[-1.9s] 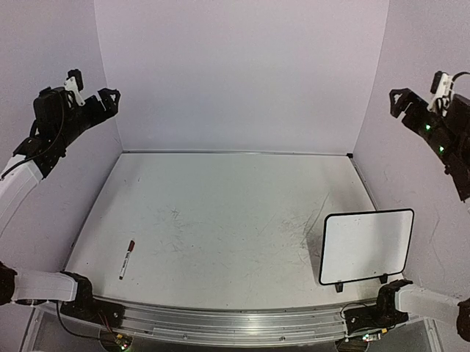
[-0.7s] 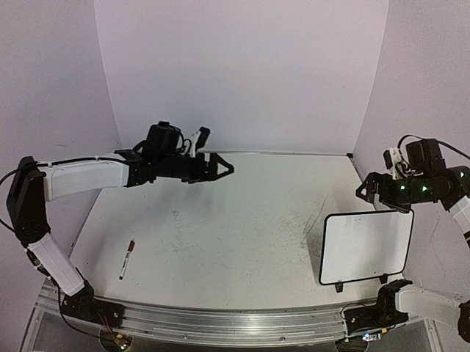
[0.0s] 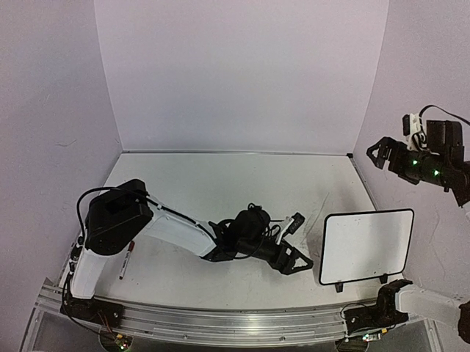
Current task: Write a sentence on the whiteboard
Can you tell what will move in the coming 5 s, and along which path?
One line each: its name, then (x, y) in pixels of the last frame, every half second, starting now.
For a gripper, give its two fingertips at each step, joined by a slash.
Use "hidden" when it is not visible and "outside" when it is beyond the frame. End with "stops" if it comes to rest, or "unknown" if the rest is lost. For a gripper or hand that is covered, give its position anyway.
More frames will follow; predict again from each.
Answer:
black-framed whiteboard: (366, 246) (366, 246) (368, 246) (369, 244) (362, 240) (362, 239) (362, 239) (361, 237) (357, 233) (354, 231) (350, 228)
robot's left gripper: (300, 257)/(312, 266) (315, 274)/(323, 281) (328, 271)/(331, 274) (328, 268)/(329, 269) (320, 261)/(320, 262) (321, 260)/(321, 260) (320, 259)/(321, 260) (319, 257)/(320, 258) (316, 252)/(317, 252) (313, 249)/(314, 249) (306, 247)/(307, 248)
robot's right gripper: (368, 151)/(393, 163) (373, 156)/(395, 167) (369, 159)/(392, 169) (369, 160)/(392, 169) (359, 175)/(382, 181) (331, 243)/(352, 244) (331, 270)/(346, 272) (327, 262)/(340, 267) (329, 260)/(343, 266) (328, 263)/(336, 266) (322, 260)/(325, 261)

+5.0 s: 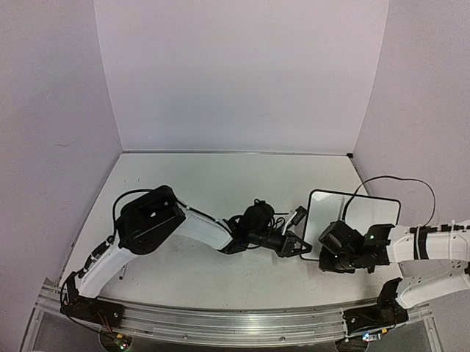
black-framed whiteboard: (350, 228) (297, 211) (256, 207) stops
robot's left gripper: (308, 248)/(309, 249) (261, 235)/(262, 236) (221, 234)/(222, 235) (212, 233)/(218, 235) (206, 230)/(221, 232) (194, 222)/(211, 222) (214, 222)/(219, 222) (214, 224)/(224, 225) (195, 221)/(217, 221) (137, 220)/(163, 213) (120, 241)/(138, 236)
robot's right gripper: (323, 261)/(326, 262) (276, 248)/(280, 248) (238, 244)/(242, 244) (243, 226)/(265, 222) (303, 185)/(322, 188) (292, 203)/(305, 204) (293, 205)/(303, 207) (298, 202)/(313, 204) (308, 202)/(331, 203) (317, 188)/(341, 188) (320, 180)/(344, 179)

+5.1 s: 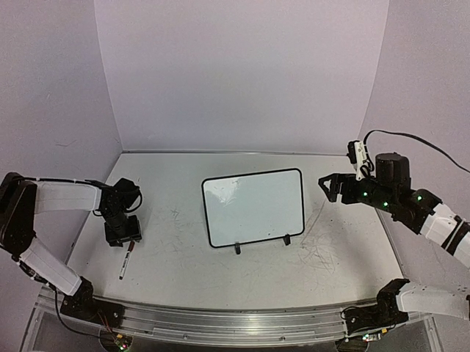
white marker: (126, 262) (134, 263) (140, 240) (143, 199) (162, 171) (169, 169) (178, 169) (194, 171) (197, 185) (189, 196) (189, 196)
red marker cap: (131, 246) (132, 247) (136, 223) (137, 180) (154, 150) (160, 147) (167, 149) (182, 154) (180, 173) (171, 186) (171, 186)
robot's left gripper: (122, 244)/(138, 241) (130, 248)/(135, 247) (134, 226)/(136, 226) (134, 179)/(136, 178) (154, 145)/(155, 143) (160, 148)/(161, 146) (159, 144)/(159, 142) (161, 168)/(170, 151) (171, 177)/(175, 166) (173, 178)/(173, 174) (173, 187)/(173, 183)
robot's right gripper: (320, 181)/(344, 180) (320, 182)/(344, 181) (322, 170)/(346, 171) (303, 164)/(327, 163) (211, 161)/(236, 161) (160, 179)/(179, 181) (166, 168)/(171, 169) (197, 179)/(199, 178) (205, 195)/(206, 194) (198, 203)/(199, 202) (198, 203)/(200, 202)

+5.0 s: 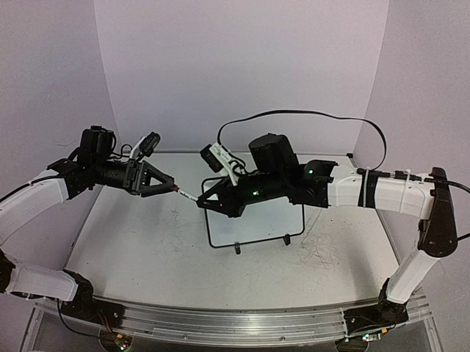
white marker: (189, 196) (189, 196) (190, 196) (195, 189) (205, 175) (208, 170) (210, 171) (211, 171) (212, 171) (257, 182) (288, 179)
red marker cap: (171, 186) (171, 186) (171, 187) (175, 180) (184, 167) (187, 163) (188, 164) (189, 164) (189, 164) (172, 158) (164, 186)
robot's left gripper: (173, 187)/(173, 183) (175, 187)/(175, 186) (176, 187)/(176, 187) (174, 169)/(174, 168) (193, 167)/(192, 166) (193, 162)/(193, 160) (195, 163)/(195, 162) (195, 163)/(195, 162) (196, 163)/(196, 162) (178, 154)/(178, 153) (164, 189)/(165, 188)
robot's right gripper: (198, 203)/(200, 202) (199, 203)/(200, 201) (199, 203)/(201, 201) (216, 192)/(233, 188) (208, 172)/(213, 173) (204, 173)/(205, 174) (210, 170)/(211, 170) (208, 171)/(209, 171) (210, 171)/(210, 171) (253, 180)/(254, 180) (287, 180)/(288, 179)

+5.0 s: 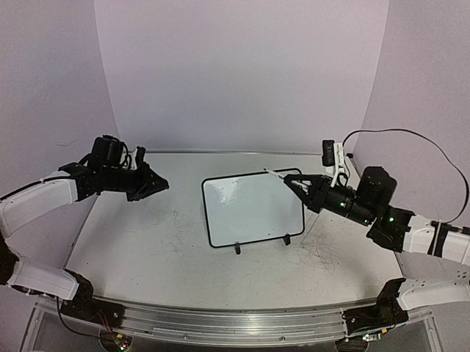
white marker: (286, 179) (306, 177) (301, 174) (296, 171) (294, 167) (292, 166) (289, 167) (274, 176) (244, 187) (242, 188) (240, 190)
red marker cap: (164, 186) hidden hidden hidden (156, 222) stops
robot's left gripper: (165, 186)/(166, 184) (153, 222)/(155, 221) (153, 221)/(155, 220) (153, 223)/(161, 220) (148, 220)/(161, 216) (146, 212)/(164, 206) (158, 200)/(174, 196) (187, 190)/(195, 188) (201, 190)/(204, 189) (207, 185)/(208, 185) (208, 184)/(209, 184)
robot's right gripper: (286, 179)/(287, 179) (306, 178)/(307, 177) (302, 177)/(303, 176) (296, 170)/(297, 169) (295, 167)/(296, 167) (292, 164)/(294, 164) (292, 165)/(294, 164) (273, 177)/(275, 177) (243, 188)/(244, 187) stops

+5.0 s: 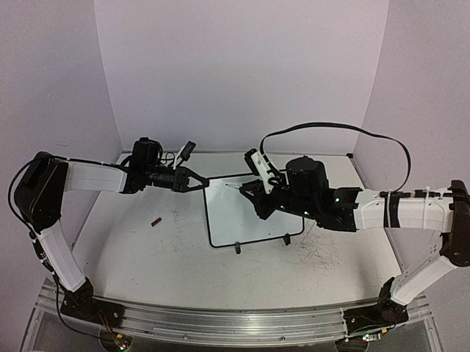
white marker: (241, 189) (236, 194) (238, 188) (230, 193) (227, 194) (227, 193) (227, 193) (228, 191) (228, 193) stops
robot's right gripper: (241, 189)/(243, 188) (235, 194)/(237, 193) (237, 188)/(239, 187) (229, 194)/(231, 192) stops

